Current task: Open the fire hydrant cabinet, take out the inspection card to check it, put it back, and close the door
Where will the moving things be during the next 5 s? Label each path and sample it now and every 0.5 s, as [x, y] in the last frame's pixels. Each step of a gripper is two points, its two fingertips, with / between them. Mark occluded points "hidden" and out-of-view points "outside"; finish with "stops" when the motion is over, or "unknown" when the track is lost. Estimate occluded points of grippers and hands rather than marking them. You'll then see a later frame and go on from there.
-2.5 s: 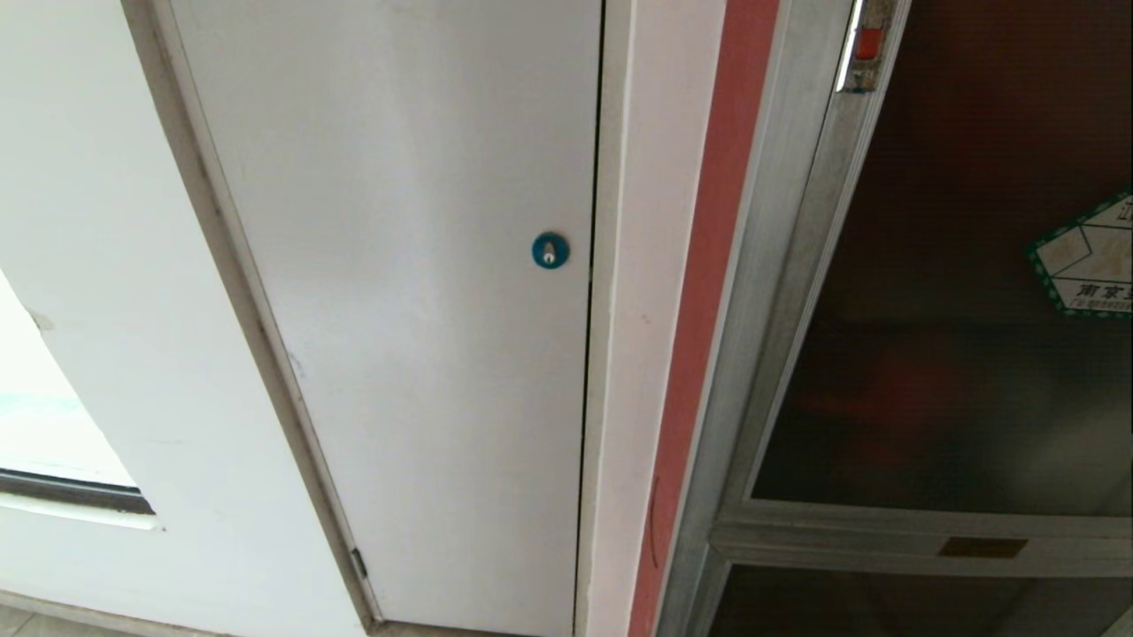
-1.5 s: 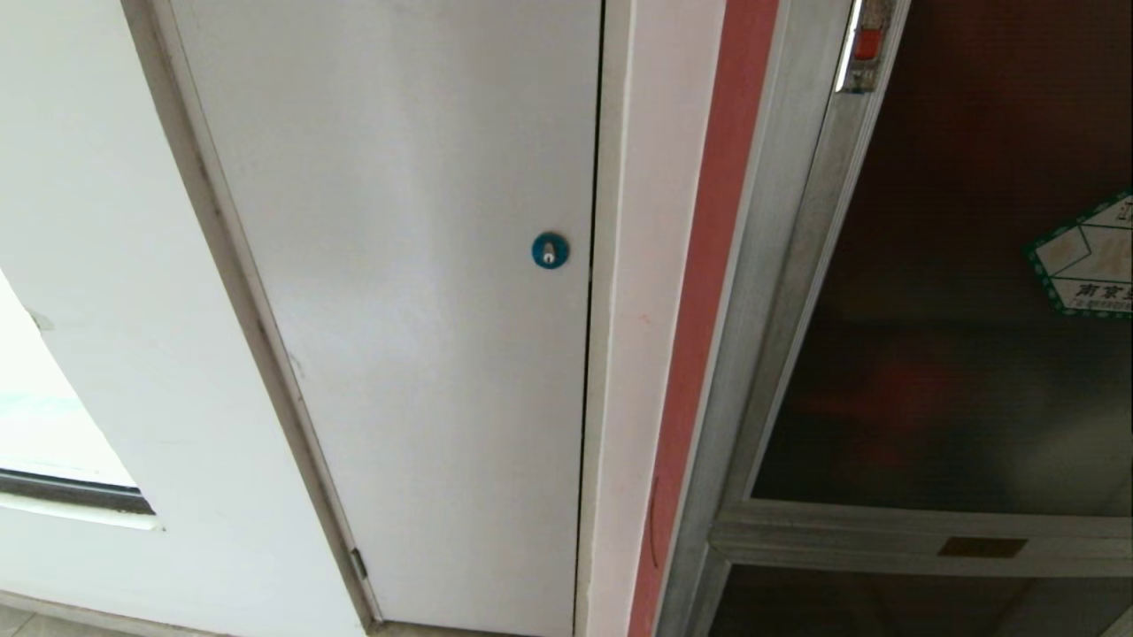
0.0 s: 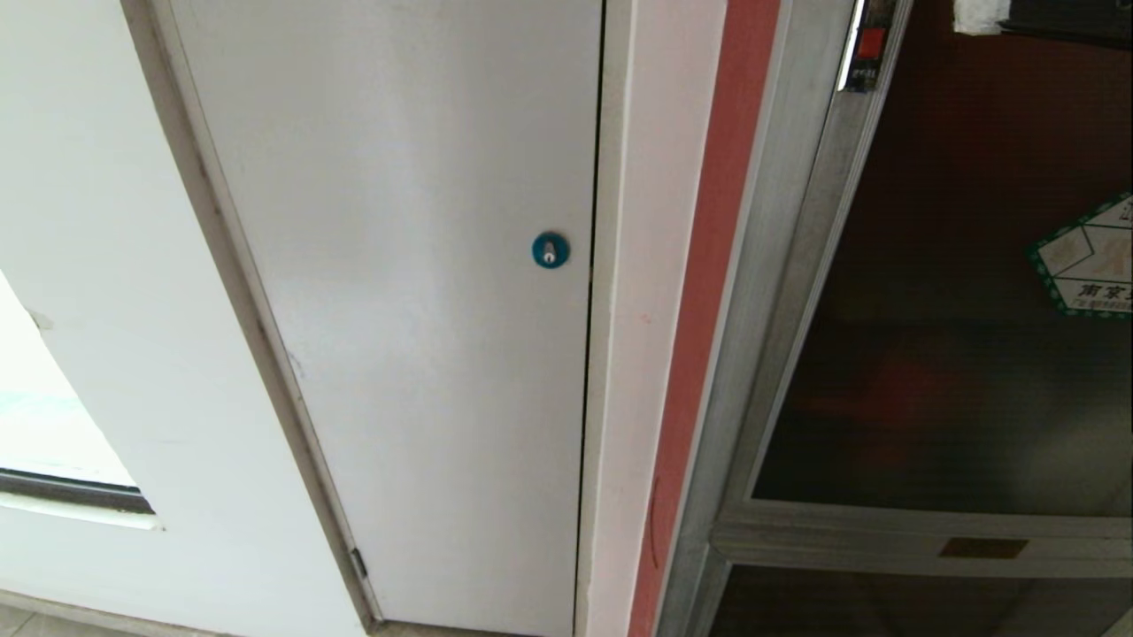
right gripper: [956, 14]/[970, 4] [885, 22]/[899, 15] [850, 48]/[860, 42] [848, 43]/[859, 40] [866, 53]/[876, 48] [888, 66]/[899, 58] [911, 80]/[921, 69] [928, 53]/[943, 39] [929, 34]/[982, 23] [883, 32]/[968, 27] [845, 17]/[929, 13]

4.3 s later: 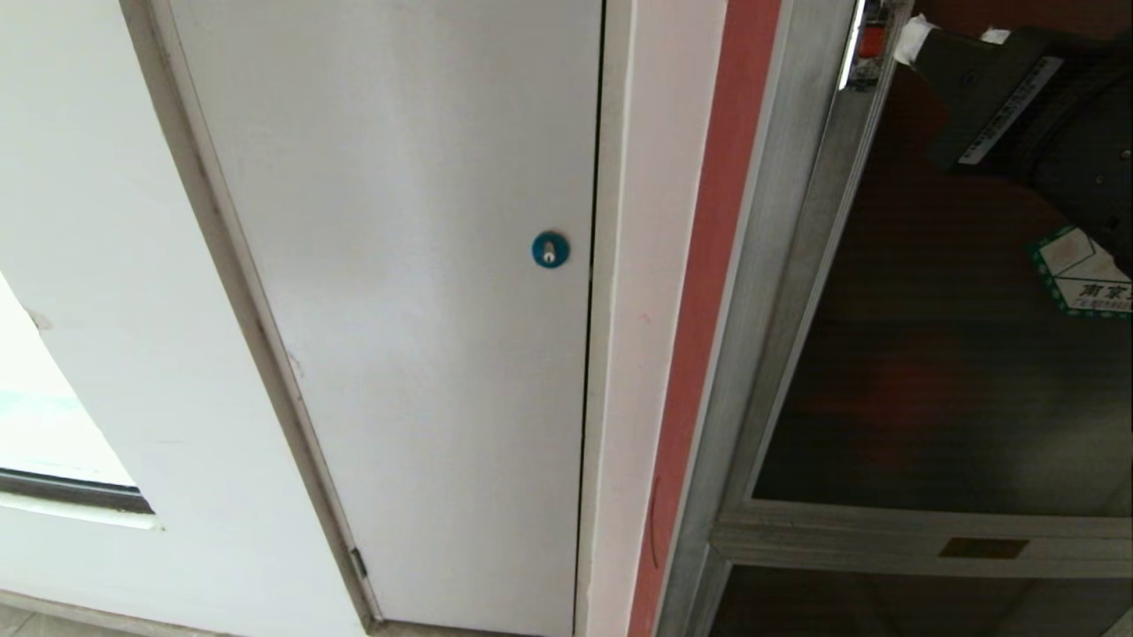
metal-framed translucent cabinet door: [970, 283] [970, 283] [970, 283] [970, 283] [970, 283] [972, 284] [980, 293] [991, 307] stops
right gripper: [901, 39]/[986, 34] [863, 24]/[947, 20] [825, 9]/[908, 5] [830, 5]/[895, 1] [861, 1]/[895, 0] [871, 1]/[902, 0] [918, 0]/[949, 0] [980, 0]/[1011, 0] [999, 0]/[1039, 0] [1018, 0]/[1079, 0] [1060, 32]/[1114, 22]

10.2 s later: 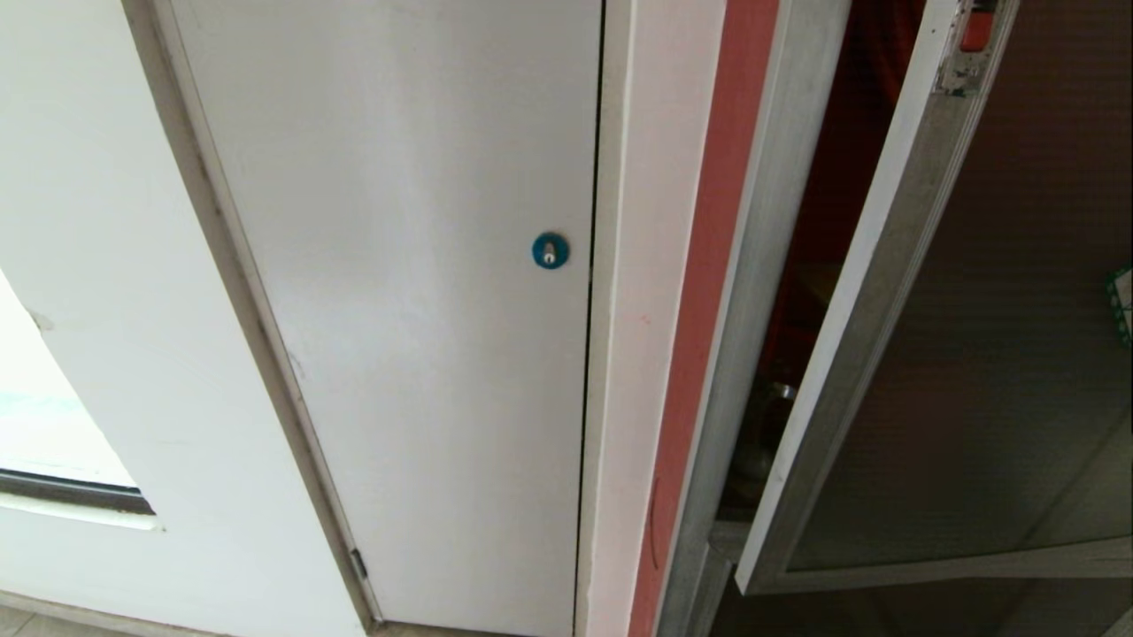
metal-framed translucent cabinet door: [993, 311] [993, 311] [993, 311] [993, 311] [993, 311] [993, 311] [993, 311] [993, 311] [993, 311] [1013, 341] [1052, 450]
left gripper: outside outside [87, 573]/[81, 560] [327, 451]/[324, 437] [554, 386]/[552, 376] [691, 347]/[689, 340] [747, 353]/[746, 346] [771, 342]/[769, 335] [828, 349]/[825, 341] [885, 377]/[880, 368] [977, 437]/[970, 427]

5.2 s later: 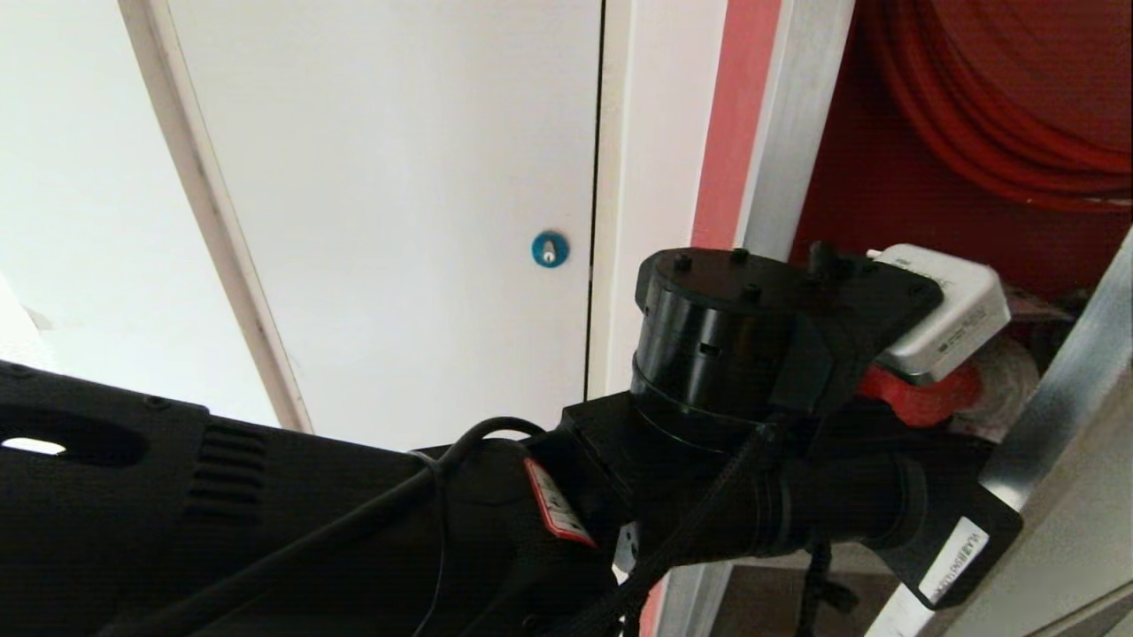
left gripper: [1014, 462]/[1007, 451] [1098, 524]/[1096, 511] outside outside [922, 495]/[915, 483] [787, 464]/[781, 453] [562, 413]/[556, 402] [337, 361]/[332, 352] outside outside outside

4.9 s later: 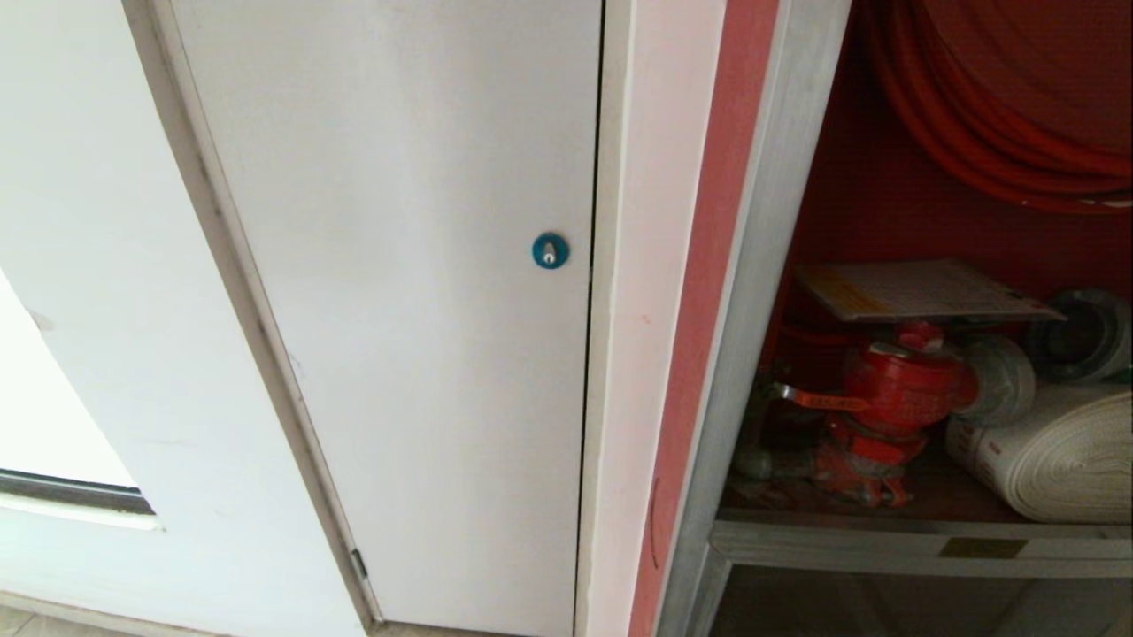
metal-framed translucent cabinet door: hidden hidden hidden hidden hidden hidden [1098, 598] [1035, 414] [990, 270] [949, 216] [924, 191]

